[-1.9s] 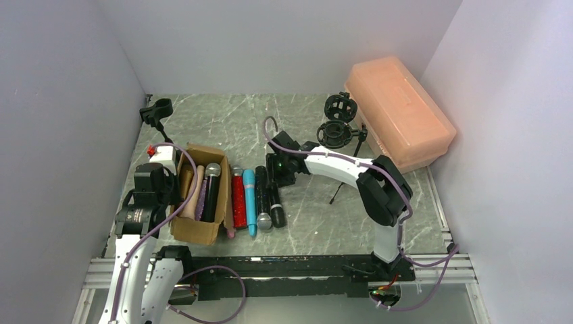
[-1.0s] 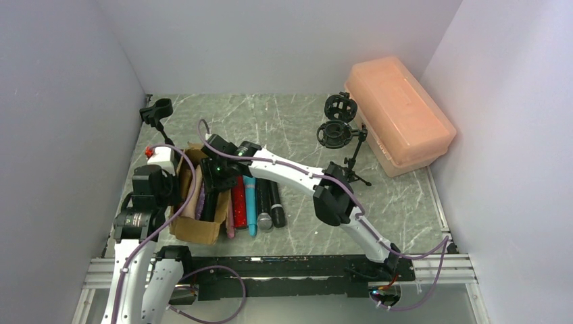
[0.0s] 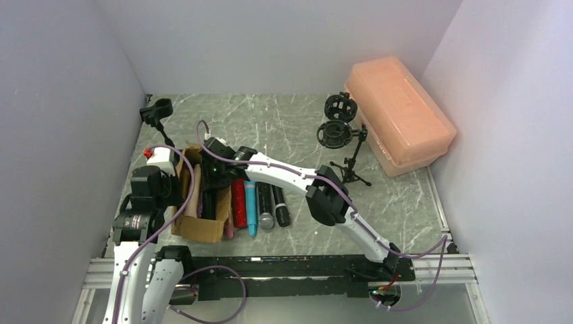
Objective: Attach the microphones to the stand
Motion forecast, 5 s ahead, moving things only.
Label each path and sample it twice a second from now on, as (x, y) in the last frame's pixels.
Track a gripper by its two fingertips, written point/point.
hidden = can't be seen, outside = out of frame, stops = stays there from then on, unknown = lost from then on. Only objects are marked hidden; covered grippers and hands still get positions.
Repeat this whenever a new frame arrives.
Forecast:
slim black microphone with silver head: (209, 190) (218, 160) (286, 186) (307, 197) (317, 197) stops
peach microphone: (193, 194) (192, 195) (192, 195) (193, 195) (194, 195) (195, 195) (198, 195) (198, 194) (197, 193) (196, 190) (207, 181)
robot's right gripper: (204, 188)/(213, 187) (212, 153)/(221, 153) (279, 178)/(288, 176) (303, 189)/(311, 187) (296, 185)/(312, 179) (210, 172)/(227, 169) (197, 191)/(212, 191) (194, 190)/(207, 191) (193, 184)/(204, 185) (194, 181)/(202, 182) (192, 163)/(200, 164)

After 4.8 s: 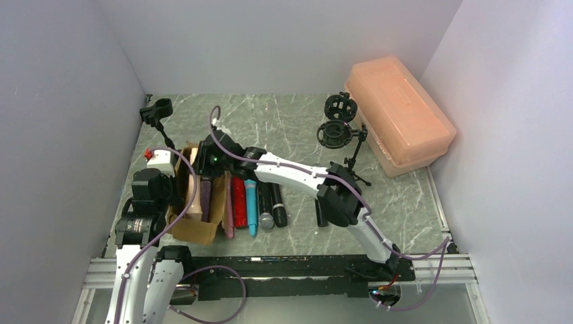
peach microphone: (194, 183) (234, 175) (277, 187) (298, 198) (300, 198) stops
gold microphone: (184, 192) (188, 192) (189, 192) (190, 192) (191, 191) (193, 191) (197, 189) (198, 190) (199, 187) (203, 174) (260, 185)
robot's right gripper: (191, 171)/(199, 172) (217, 149)/(225, 150) (281, 180)/(290, 180) (295, 185)/(303, 184) (274, 173)/(295, 170) (193, 169)/(214, 168) (189, 182)/(206, 181) (188, 186)/(204, 186) (192, 185)/(201, 185) (194, 162)/(202, 163) (263, 165)/(272, 166)

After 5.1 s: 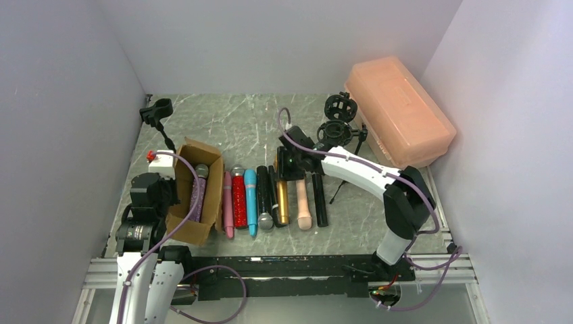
gold microphone: (282, 191) (290, 197) stops
purple glitter microphone: (198, 192) (199, 192) (201, 192) (203, 193) (204, 193) (205, 194) (201, 189) (197, 173) (234, 157) (263, 187) (273, 193)
robot's right gripper: (277, 179)/(286, 179) (286, 187)/(295, 187) (280, 182)/(293, 182) (205, 164)/(221, 162) (200, 194)/(216, 191) (198, 191)/(213, 190) (199, 186)/(209, 186) (191, 166)/(200, 166) (236, 142)/(245, 143) (260, 176)/(270, 176) (271, 183)/(280, 182)

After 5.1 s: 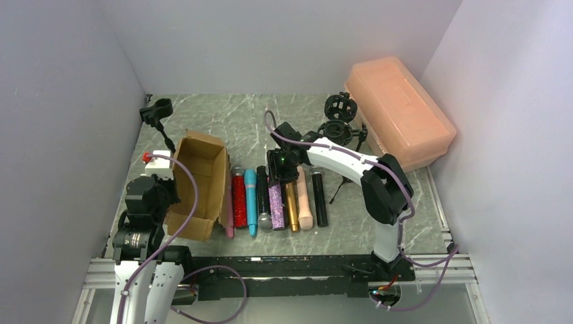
cardboard box: (198, 185) (199, 186) (198, 186) (199, 187) (219, 191) (248, 240) (251, 207) (250, 144) (251, 115) (237, 109) (225, 104)
robot's left gripper: (171, 178)/(171, 178) (173, 179)/(173, 179) (172, 179)/(172, 179) (174, 177)/(174, 177) (193, 175)/(193, 175) (227, 207)/(227, 207) (229, 176)/(229, 176) (238, 114)/(238, 114) (245, 85)/(245, 85) (217, 63)/(231, 85) (216, 76)/(238, 99)
robot's right gripper: (271, 185)/(281, 184) (265, 184)/(280, 183) (260, 189)/(275, 187) (259, 179)/(274, 177) (272, 150)/(292, 145) (277, 155)/(297, 148) (284, 155)/(304, 148) (307, 134)/(329, 130) (301, 138)/(322, 135) (291, 144)/(311, 141) (291, 149)/(311, 146)

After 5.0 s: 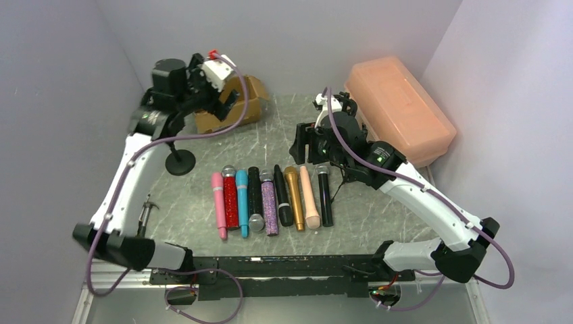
black round-base microphone stand: (168, 138) (168, 138) (168, 138) (169, 138) (174, 142) (184, 153) (187, 161) stops
robot's left gripper: (213, 77)/(236, 100) (115, 113)/(150, 117) (134, 139)/(162, 138) (150, 125)/(174, 127) (157, 125)/(169, 127) (173, 136)/(183, 140) (185, 146)/(193, 154) (183, 143)/(200, 162) (160, 128)/(183, 144) (163, 120)/(185, 135) (160, 124)/(183, 135)
robot's right gripper: (291, 150)/(311, 146) (275, 166)/(295, 160) (272, 167)/(291, 162) (272, 165)/(292, 160) (272, 166)/(291, 161) (274, 166)/(292, 161) (276, 170)/(293, 165) (278, 172)/(295, 167) (277, 176)/(295, 171) (287, 178)/(304, 175) (291, 187)/(306, 184)

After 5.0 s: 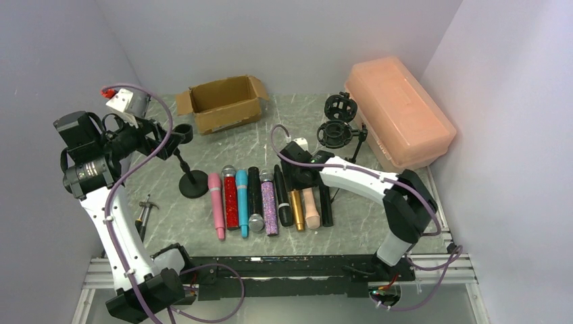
gold microphone: (295, 199) (295, 194) (294, 187) (254, 143) (223, 122) (208, 122) (209, 122) (212, 110) (213, 93) (211, 86) (203, 85)
robot's left gripper: (159, 123)/(183, 134) (162, 130)/(185, 140) (165, 128)/(187, 140) (201, 137)/(218, 155) (207, 136)/(221, 156) (213, 143)/(215, 145) (210, 144)/(215, 149) (184, 125)/(206, 145) (151, 128)/(173, 146) (158, 128)/(174, 148) (164, 127)/(174, 146)
robot's right gripper: (291, 187)/(306, 184) (289, 190)/(302, 187) (289, 186)/(298, 184) (246, 129)/(257, 126) (212, 114)/(224, 110) (194, 113)/(205, 109) (194, 127)/(206, 120) (200, 113)/(208, 108) (203, 97)/(212, 92) (201, 87)/(209, 83) (188, 90)/(196, 85)

